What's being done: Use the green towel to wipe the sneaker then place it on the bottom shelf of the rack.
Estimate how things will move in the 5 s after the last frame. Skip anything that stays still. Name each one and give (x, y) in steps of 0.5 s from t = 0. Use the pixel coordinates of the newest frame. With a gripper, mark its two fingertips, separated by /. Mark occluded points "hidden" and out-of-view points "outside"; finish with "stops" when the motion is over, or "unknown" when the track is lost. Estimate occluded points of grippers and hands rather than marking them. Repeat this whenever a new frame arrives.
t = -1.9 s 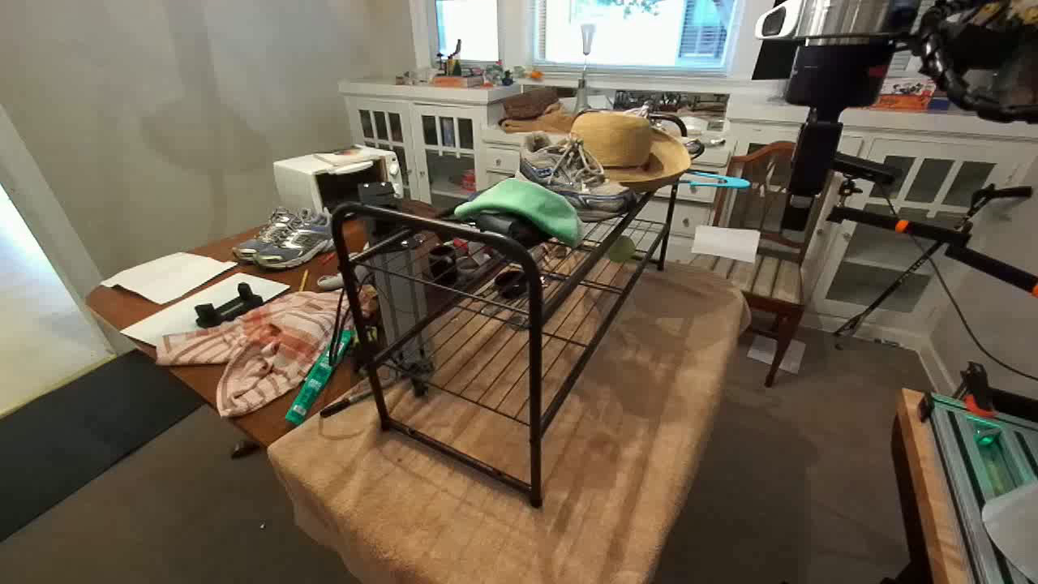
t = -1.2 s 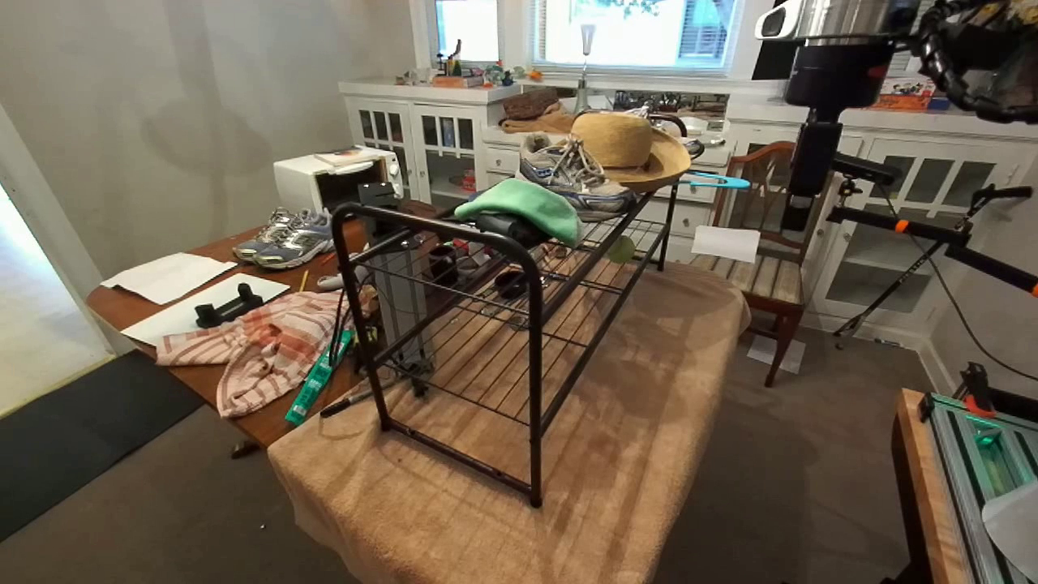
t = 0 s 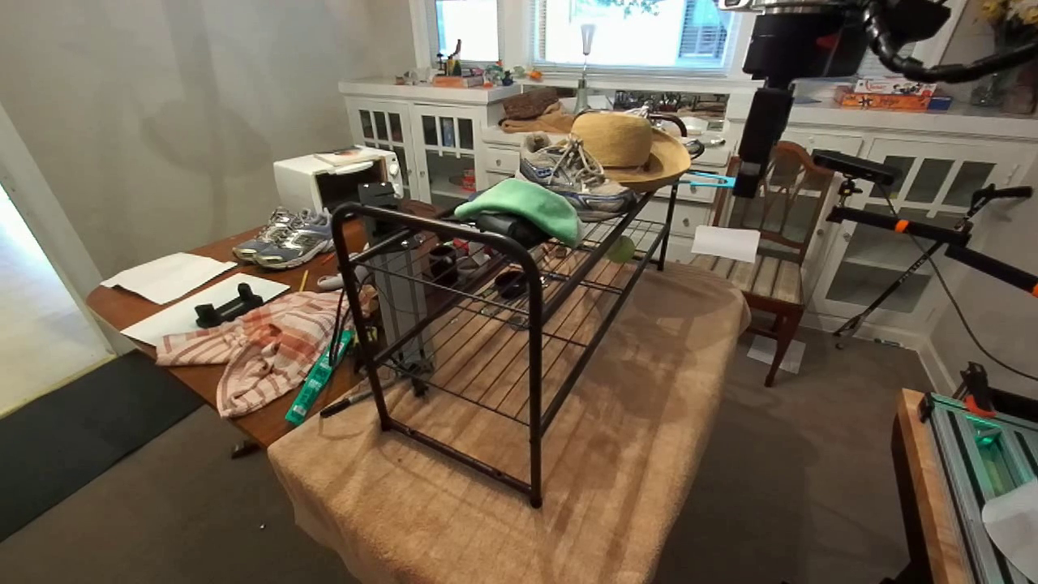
green towel: (524, 209) (524, 209) (524, 209) (524, 209) (524, 209) (524, 209) (524, 209) (528, 205) (538, 196) (547, 187) (583, 174)
gripper: (752, 179)/(743, 197) (687, 158)/(678, 177) (634, 155)/(627, 178) (586, 154)/(575, 178) (586, 153)/(574, 177) (566, 150)/(552, 172) (545, 174)/(532, 190) (531, 189)/(528, 194) (529, 192)/(528, 193) (541, 159)/(540, 159) (587, 109)/(586, 109)

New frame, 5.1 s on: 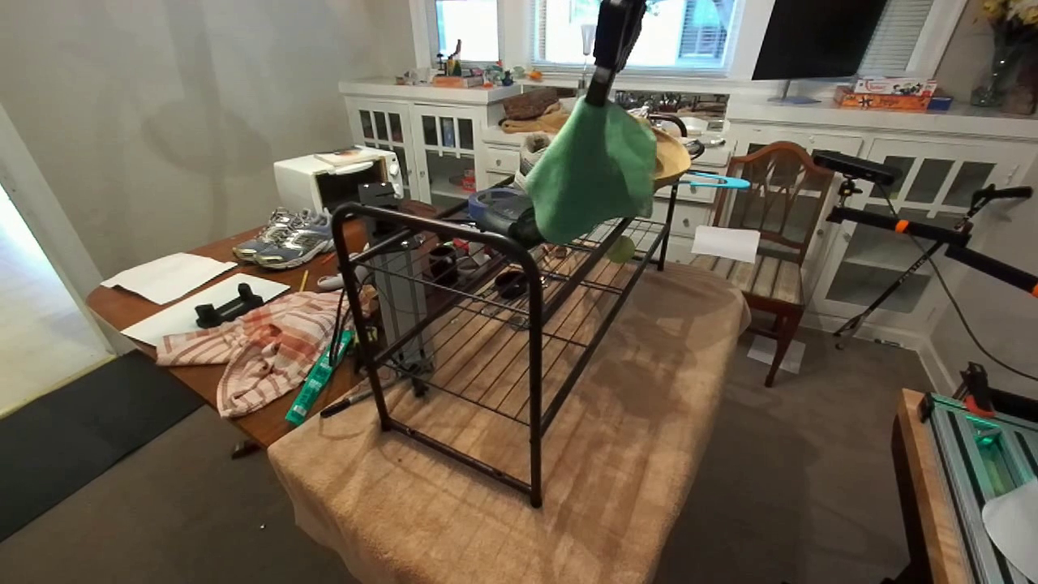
green towel: (590, 172) (635, 163) (616, 169) (608, 178) (600, 186) (597, 187) (598, 189) (596, 192) (591, 194) (585, 188) (576, 175)
gripper: (597, 105)/(597, 105) (641, 98)/(640, 98) (628, 116)/(626, 116) (630, 170)/(629, 171) (622, 190)/(621, 191) (606, 178)/(605, 179) (593, 179)/(591, 179) (595, 196)/(595, 196) (603, 190)/(603, 190) (575, 156)/(574, 156) (559, 120)/(558, 120)

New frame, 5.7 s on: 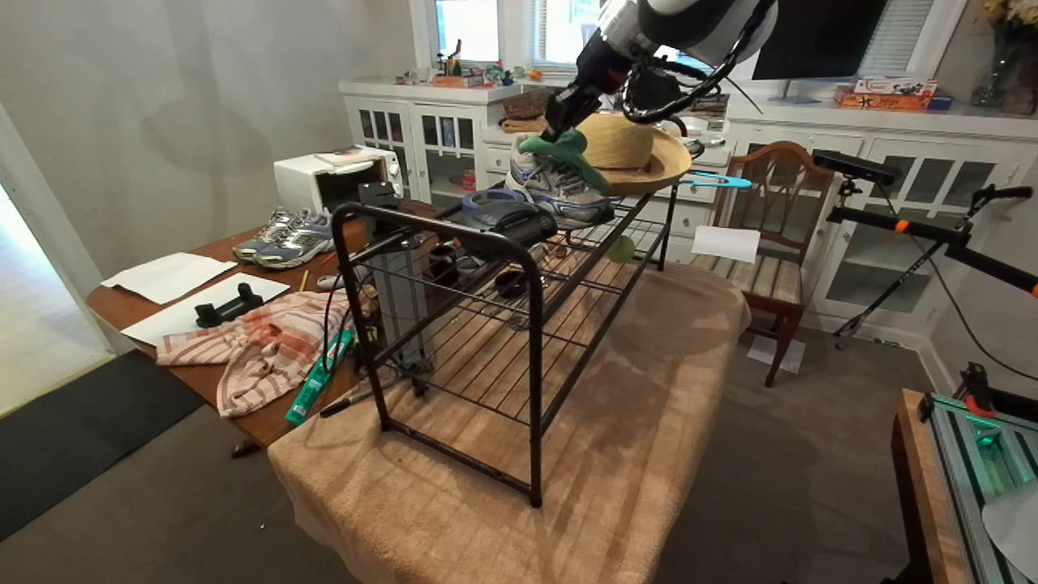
green towel: (564, 157) (587, 173) (598, 191) (601, 198) (602, 201) (579, 183) (553, 161) (561, 150) (558, 157) (568, 171) (587, 180)
gripper: (545, 145)/(544, 145) (576, 166)/(576, 166) (588, 189)/(588, 189) (593, 203)/(593, 203) (594, 196)/(593, 197) (555, 154)/(554, 154) (544, 114)/(543, 115) (577, 116)/(576, 117) (574, 144)/(573, 145) (581, 172)/(581, 173) (601, 191)/(601, 192)

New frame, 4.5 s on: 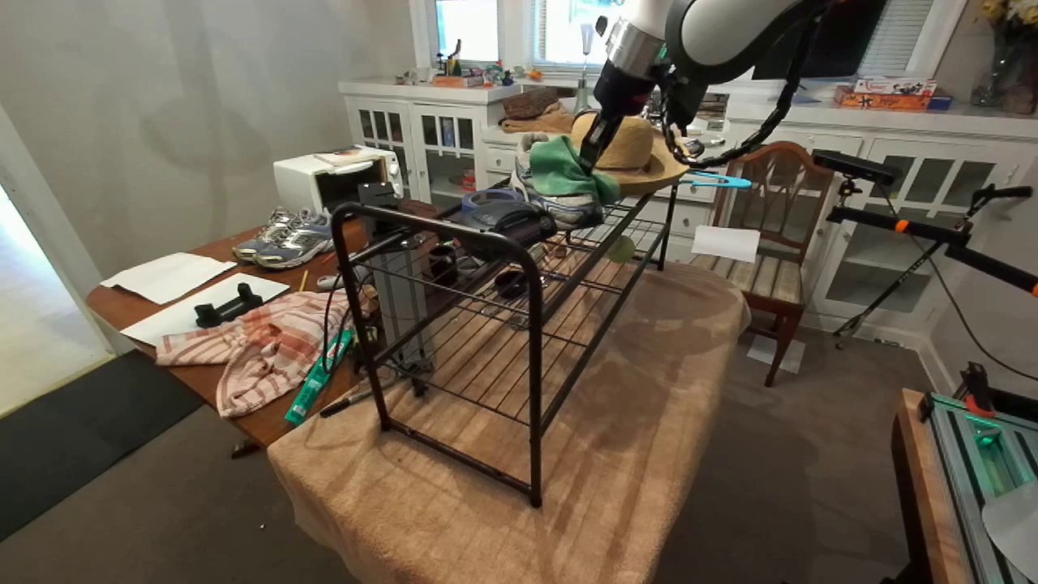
green towel: (569, 172) (588, 181) (600, 193) (580, 175) (579, 175) (592, 185) (615, 196) (647, 215) (714, 274) (727, 303) (690, 285)
gripper: (582, 173)/(582, 174) (603, 193)/(603, 193) (613, 199)/(613, 200) (584, 160)/(584, 161) (589, 156)/(589, 156) (606, 193)/(605, 194) (633, 199)/(633, 200) (689, 194)/(689, 195) (733, 224)/(733, 225) (746, 256)/(747, 257) (704, 251)/(704, 252)

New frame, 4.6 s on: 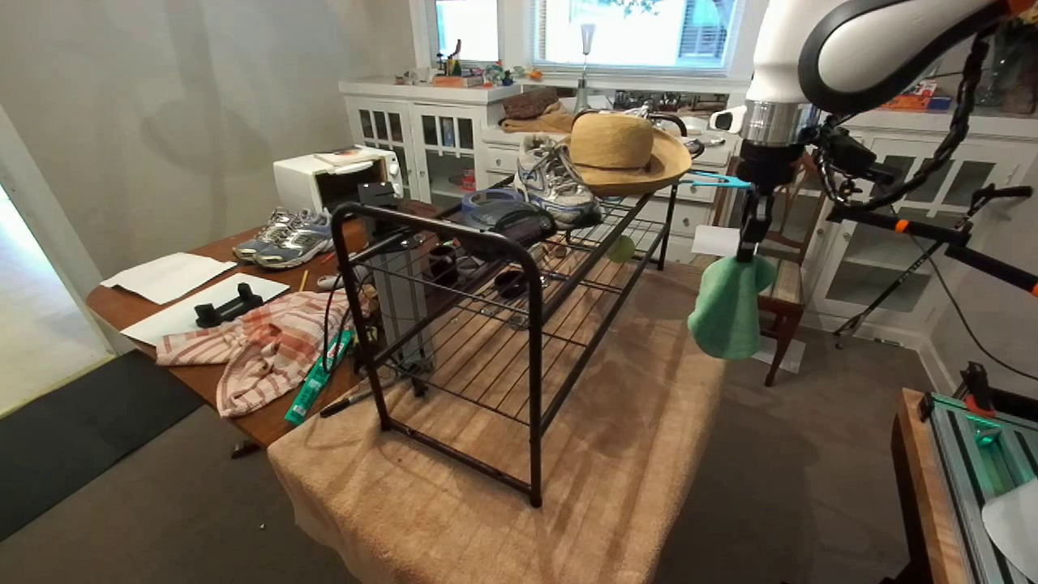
green towel: (728, 308) (681, 279) (656, 256) (646, 248) (639, 262) (629, 269) (628, 271) (623, 279) stops
gripper: (743, 260)/(743, 261) (693, 244)/(692, 245) (665, 218)/(664, 219) (648, 209)/(647, 210) (635, 232)/(635, 233) (624, 241)/(624, 243) (621, 244)/(620, 245) (610, 260)/(609, 261) (601, 275)/(600, 276) (596, 276)/(592, 290) (600, 277)/(588, 308)

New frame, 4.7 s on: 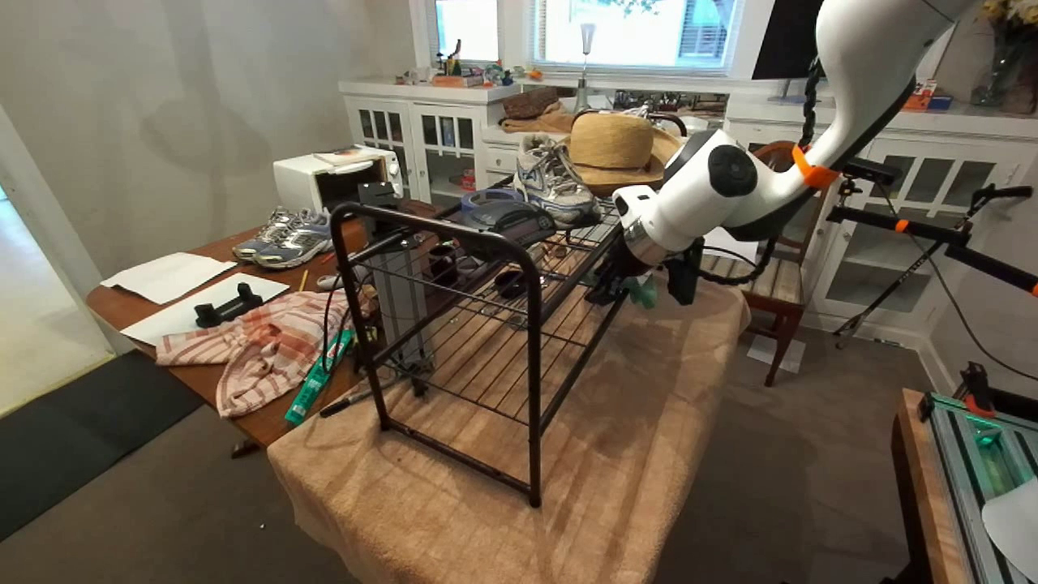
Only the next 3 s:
gripper: (597, 276)/(589, 299) (606, 279)/(592, 310) (656, 309)/(643, 341) (697, 350)/(682, 382) (696, 375)/(675, 403) (699, 364)/(680, 388) (731, 255)/(714, 272)

